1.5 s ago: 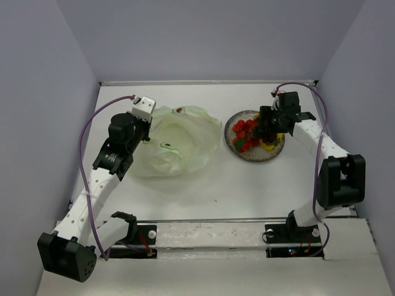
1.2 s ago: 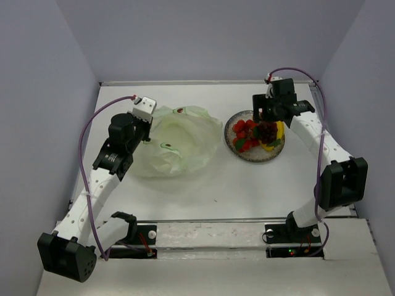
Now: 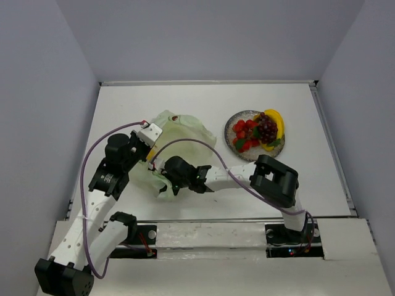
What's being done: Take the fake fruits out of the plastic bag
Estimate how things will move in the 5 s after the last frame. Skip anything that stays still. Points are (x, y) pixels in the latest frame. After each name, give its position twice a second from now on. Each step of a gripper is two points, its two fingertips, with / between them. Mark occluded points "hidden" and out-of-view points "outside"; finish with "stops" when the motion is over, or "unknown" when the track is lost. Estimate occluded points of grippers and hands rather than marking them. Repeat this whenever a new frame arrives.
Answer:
pale green plastic bag: (173, 154) (172, 147) (171, 142) (172, 143) (174, 143) (172, 146) (172, 146) (173, 146) (175, 148) (180, 159) (176, 170)
round yellow fruit: (151, 154) hidden hidden hidden hidden (177, 147) (238, 120) (252, 153) stops
robot's left gripper: (149, 138)/(149, 138) (152, 138)/(152, 138) (155, 135)/(155, 135) (156, 136)/(156, 136) (154, 133)/(154, 133) (153, 130)/(153, 130) (152, 129)/(152, 129) (152, 128)/(152, 128) (154, 129)/(154, 129) (161, 136)/(161, 136) (163, 135)/(163, 135)
robot's right gripper: (160, 190)/(160, 190) (148, 158)/(156, 152) (134, 154)/(147, 148) (133, 148)/(143, 144) (150, 156)/(160, 151) (161, 148)/(172, 140) (221, 110)/(236, 109) (249, 144)/(262, 150) (251, 144)/(263, 149) (249, 142)/(267, 148) (247, 136)/(266, 139)

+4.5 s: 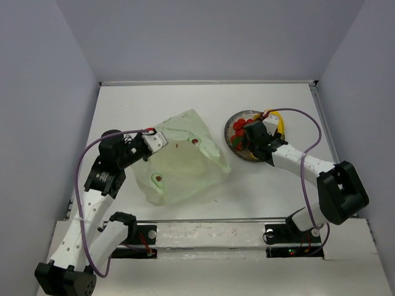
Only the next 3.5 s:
pale green plastic bag: (181, 160) (176, 171) (171, 160) (164, 149) stops
robot's left gripper: (161, 136)/(161, 136) (164, 135)/(164, 135) (155, 122)/(155, 122) (144, 108)/(144, 108) (131, 95)/(152, 107) (104, 89)/(130, 102) (79, 139)/(102, 141) (76, 136)/(101, 138)
robot's right gripper: (249, 142)/(267, 147) (246, 135)/(265, 138) (242, 125)/(262, 126) (257, 113)/(278, 118) (299, 120)/(319, 130) (305, 125)/(323, 137) (310, 131)/(328, 144) (307, 134)/(325, 147)

